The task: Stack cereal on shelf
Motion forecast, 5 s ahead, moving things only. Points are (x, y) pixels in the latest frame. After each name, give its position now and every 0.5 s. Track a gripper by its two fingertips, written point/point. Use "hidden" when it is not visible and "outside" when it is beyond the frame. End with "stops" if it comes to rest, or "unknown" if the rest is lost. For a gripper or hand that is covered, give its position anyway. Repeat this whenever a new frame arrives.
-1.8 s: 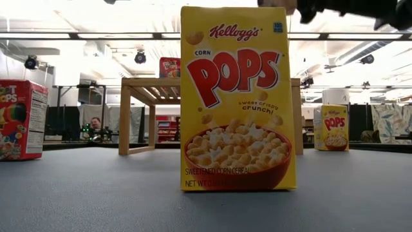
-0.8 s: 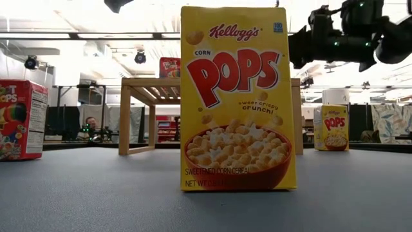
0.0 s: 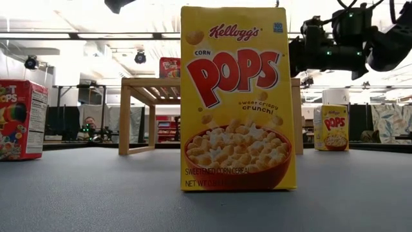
robot's left gripper: outside outside outside (150, 7)/outside stops
robot's right gripper: (267, 54)/(266, 59) (268, 68)/(267, 72) (268, 72)/(267, 76) (266, 68)/(265, 72) (266, 67)/(265, 72) (266, 65)/(265, 71) (270, 64)/(269, 70) (267, 64)/(266, 70) (266, 66)/(264, 74) (268, 68)/(265, 76) (273, 70)/(271, 78)

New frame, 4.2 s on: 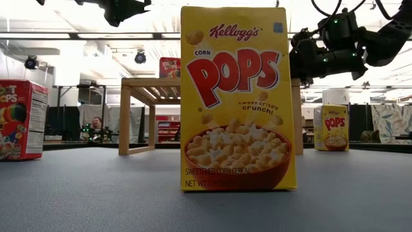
robot's left gripper: (150, 7)/outside (150, 7)/outside (150, 8)/outside (140, 17)/(137, 1) (135, 44)/(134, 31) (136, 49)/(137, 37) (141, 56)/(141, 48) (139, 53)/(138, 47) (130, 37)/(128, 29) (123, 44)/(120, 40) (122, 48)/(119, 44)
robot's right gripper: (267, 67)/(264, 75) (269, 68)/(266, 76) (276, 69)/(274, 77) (294, 60)/(291, 68) (296, 58)/(301, 64) (297, 50)/(303, 55) (297, 52)/(303, 56) (297, 53)/(303, 58) (300, 52)/(306, 56) (301, 56)/(307, 60) (300, 67)/(306, 70)

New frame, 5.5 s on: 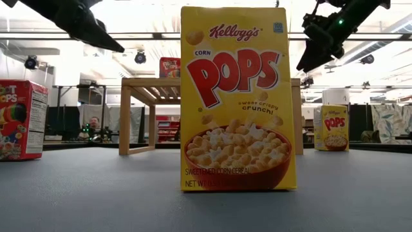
robot's left gripper: (122, 51)/(118, 49) (123, 57)/(122, 58) (127, 51)/(124, 50) (103, 58)/(98, 49) (68, 55)/(57, 42) (50, 73)/(37, 57) (52, 72)/(39, 53) (49, 73)/(36, 54) (51, 64)/(36, 44) (22, 82)/(1, 56) (29, 74)/(11, 54)

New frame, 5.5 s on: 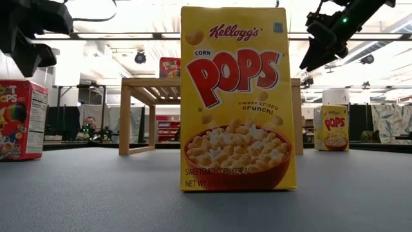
robot's left gripper: (26, 79)/(8, 58) (25, 81)/(9, 57) (26, 83)/(8, 54) (28, 85)/(7, 56) (12, 84)/outside (25, 68)/outside (24, 71)/outside (29, 70)/outside (26, 70)/outside (26, 70)/outside (23, 79)/outside

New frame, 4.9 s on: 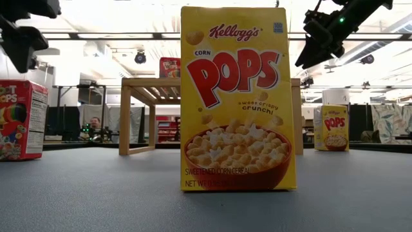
red Froot Loops cereal box: (17, 120) (17, 120) (17, 120) (17, 120) (17, 120) (19, 114) (37, 83) (84, 33) (110, 30) (122, 35) (133, 40)
robot's left gripper: (21, 74)/outside (26, 87)/outside (30, 92)/(0, 83) (29, 102)/outside (31, 106)/(4, 105) (23, 106)/(6, 104) (40, 72)/(30, 67) (81, 26)/(75, 21) (105, 25)/(102, 22) (121, 25)/(119, 23) (131, 32)/(130, 32)
robot's right gripper: (299, 63)/(304, 67) (299, 63)/(304, 67) (299, 63)/(304, 67) (297, 62)/(303, 66) (297, 62)/(303, 66) (298, 62)/(303, 66) (298, 63)/(303, 66) (295, 59)/(300, 63) (294, 56)/(298, 60) (293, 54)/(297, 58) (292, 38)/(296, 44)

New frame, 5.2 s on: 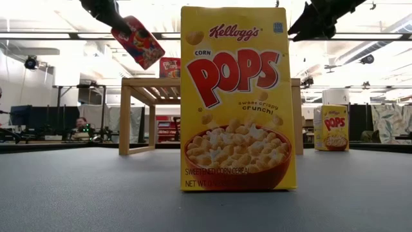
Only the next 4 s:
red Froot Loops cereal box: (138, 43) (140, 53) (160, 57) (168, 63) (172, 66) stops
robot's left gripper: (131, 33)/(130, 33) (141, 41)/(140, 41) (161, 46)/(161, 45) (167, 54)/(166, 51) (167, 39)/(165, 35) (136, 11)/(133, 1) (115, 13)/(110, 1) (128, 25)/(123, 13) (131, 33)/(126, 21)

